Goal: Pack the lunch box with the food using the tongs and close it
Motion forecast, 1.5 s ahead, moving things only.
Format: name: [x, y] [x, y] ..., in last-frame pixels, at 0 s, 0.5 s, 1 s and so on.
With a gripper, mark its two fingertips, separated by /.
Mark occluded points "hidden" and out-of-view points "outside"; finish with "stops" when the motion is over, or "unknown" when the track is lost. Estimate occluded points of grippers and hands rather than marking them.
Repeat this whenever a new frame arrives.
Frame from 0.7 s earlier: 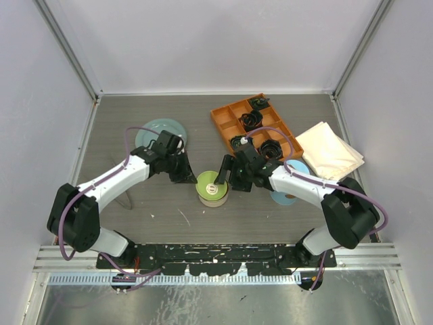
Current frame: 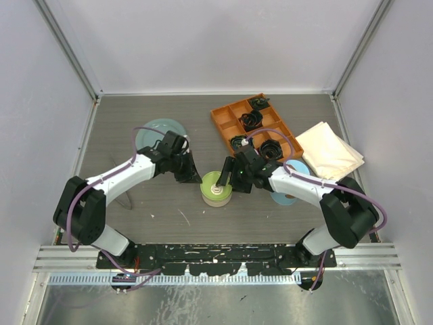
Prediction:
robot's right gripper: [218, 184]/[233, 189] [220, 185]/[234, 191] [229, 186]/[241, 191] [228, 187]/[235, 191]

